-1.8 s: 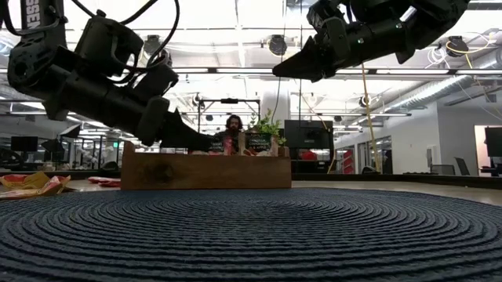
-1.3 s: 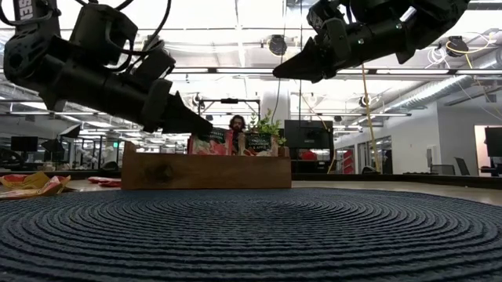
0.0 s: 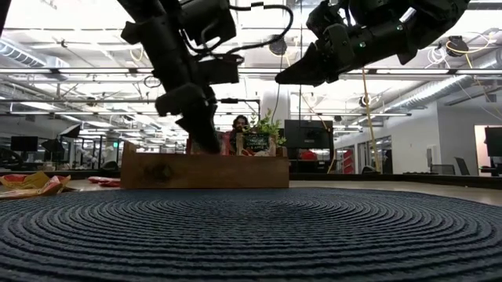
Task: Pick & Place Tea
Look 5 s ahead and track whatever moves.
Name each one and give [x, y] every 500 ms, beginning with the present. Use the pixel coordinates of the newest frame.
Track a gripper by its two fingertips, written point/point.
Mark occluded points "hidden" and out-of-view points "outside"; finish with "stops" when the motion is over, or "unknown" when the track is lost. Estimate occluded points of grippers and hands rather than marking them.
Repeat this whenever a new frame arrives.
robot's left gripper: [220, 153]/[220, 153] [210, 183]/[210, 183] [213, 180]/[213, 180] [228, 144]/[227, 144] [182, 117]/[182, 118] [101, 167]/[111, 173] [96, 168]/[106, 174] [87, 184]/[98, 189] [88, 189]/[93, 191] [107, 168]/[107, 168] [106, 162]/[118, 164]
robot's right gripper: [274, 80]/[274, 80] [274, 80]/[274, 80] [274, 80]/[274, 80] [275, 82]/[275, 82] [275, 83]/[275, 83] [277, 86]/[277, 86] [283, 95]/[283, 95] [281, 90]/[281, 90] stops

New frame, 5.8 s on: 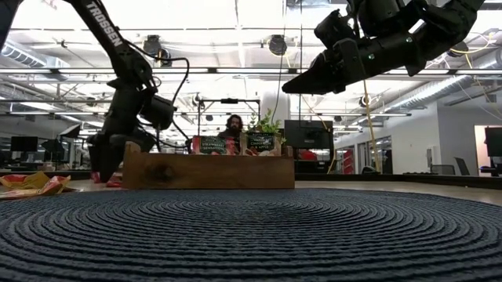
red strawberry tea packet: [107, 177] [148, 139] [192, 105] [219, 90] [221, 91] [235, 90] [258, 91] [261, 93] [260, 92] [257, 89] [242, 100]
robot's left gripper: [93, 186]/[100, 189] [114, 162]/[115, 162] [201, 108]/[202, 109] [214, 108]/[214, 109] [218, 105]/[218, 107] [216, 98]/[216, 102] [243, 73]/[247, 56] [275, 86]/[276, 67] [266, 91]/[265, 83] [267, 86]/[266, 84] [235, 103]/[235, 103]
robot's right gripper: [281, 89]/[281, 89] [279, 84]/[279, 84] [255, 87]/[255, 89] [225, 79]/[227, 92] [224, 96]/[227, 101] [231, 91]/[231, 91] [273, 95]/[273, 95] [273, 91]/[273, 91] [274, 92]/[274, 92] [274, 93]/[274, 93] [285, 106]/[285, 106]

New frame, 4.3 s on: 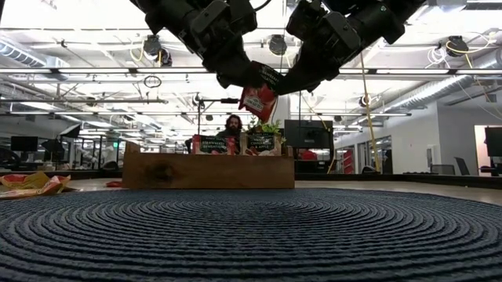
red strawberry tea packet: [260, 92] [252, 86] [227, 120] [214, 137] [216, 147] [219, 147] [217, 147] [217, 146] [219, 146] stops
robot's left gripper: [265, 89]/[264, 86] [249, 86]/[249, 86] [231, 109]/[231, 109] [214, 127]/[214, 127] [227, 147]/[227, 147] [224, 138]/[226, 138] [191, 116]/[196, 118] [132, 163]/[137, 163] [118, 190]/[121, 195] [117, 199]/[117, 201] [115, 169]/[115, 170]
robot's right gripper: [274, 92]/[274, 92] [275, 96]/[275, 96] [281, 100]/[281, 100] [276, 95]/[276, 95] [274, 92]/[274, 92] [275, 93]/[275, 93] [277, 96]/[277, 96] stops

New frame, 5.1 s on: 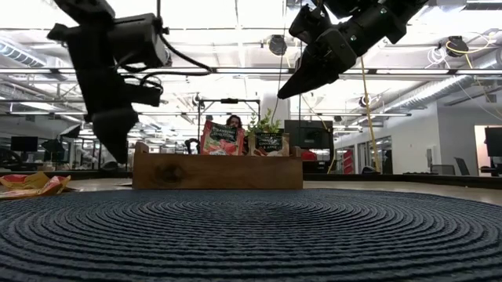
red strawberry tea packet: hidden hidden hidden hidden [143, 146] [193, 112] [212, 97] [222, 127] [223, 136] [226, 128] [227, 127]
robot's left gripper: [123, 164]/[124, 165] [135, 176]/[148, 177] [108, 195]/[120, 198] [109, 198]/[109, 198] [134, 132]/[134, 132] [189, 108]/[189, 108] [207, 70]/[207, 70] [210, 111]/[210, 111] [214, 129]/[214, 129] [219, 113]/[219, 113] [219, 112]/[219, 112]
robot's right gripper: [277, 97]/[277, 97] [277, 96]/[277, 96] [277, 96]/[277, 96] [277, 97]/[277, 97] [271, 97]/[271, 97] [271, 97]/[271, 97] [276, 109]/[276, 109] [275, 107]/[275, 107] [274, 104]/[274, 104] [253, 102]/[253, 108] [234, 106]/[234, 114]

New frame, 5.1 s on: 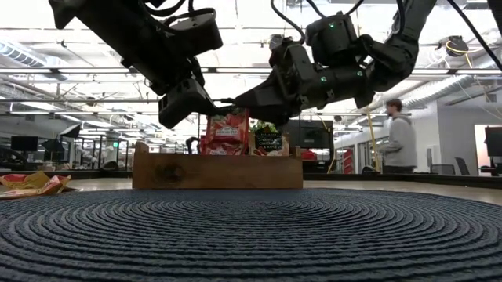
red strawberry tea packet: [227, 127] [226, 130] [225, 133] [227, 137] [225, 144] [218, 154] stops
robot's left gripper: [218, 112]/[218, 112] [224, 96]/[224, 98] [211, 27]/[213, 27] [207, 31]/[209, 31] [208, 33]/[210, 33] [209, 36]/[211, 36] [207, 38]/[209, 39] [201, 47]/[203, 48] [81, 136]/[75, 138] [20, 151]/[0, 161] [6, 173]/outside
robot's right gripper: [233, 105]/[233, 112] [225, 129]/[225, 129] [238, 139]/[238, 139] [231, 135]/[231, 135] [234, 142]/[234, 142] [227, 158]/[227, 158] [223, 153]/[223, 148] [229, 84]/[229, 81] [293, 79]/[290, 81] [308, 60]/[307, 62] [305, 69]/[306, 70]

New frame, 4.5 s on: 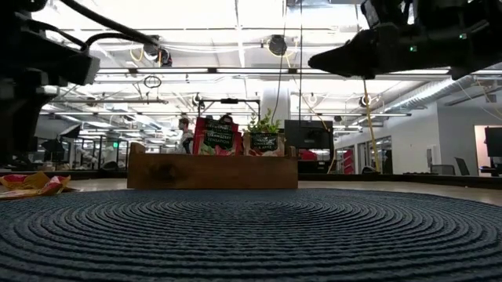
yellow tea packet: [24, 181] [25, 181] [26, 181] [28, 182] [30, 180] [39, 173] [149, 92] [159, 116] [169, 140] hidden hidden
yellow and red tea packet: [35, 190] [36, 190] [37, 190] [41, 190] [44, 189] stops
robot's left gripper: [20, 151]/[0, 161] [6, 173]/outside [12, 180]/outside [23, 181]/outside [34, 183]/[10, 198] [17, 186]/[15, 187] [137, 100]/[137, 100] [161, 146]/[161, 147] [166, 153]/[166, 155] [164, 154]/[164, 159] [169, 132]/[166, 138]
robot's right gripper: [308, 60]/[307, 62] [305, 69]/[306, 70] [304, 77]/[306, 77] [304, 84]/[306, 84] [304, 84]/[306, 84] [304, 85]/[306, 85] [304, 89]/[307, 89] [307, 100]/[310, 99] [311, 107]/[313, 106] stops

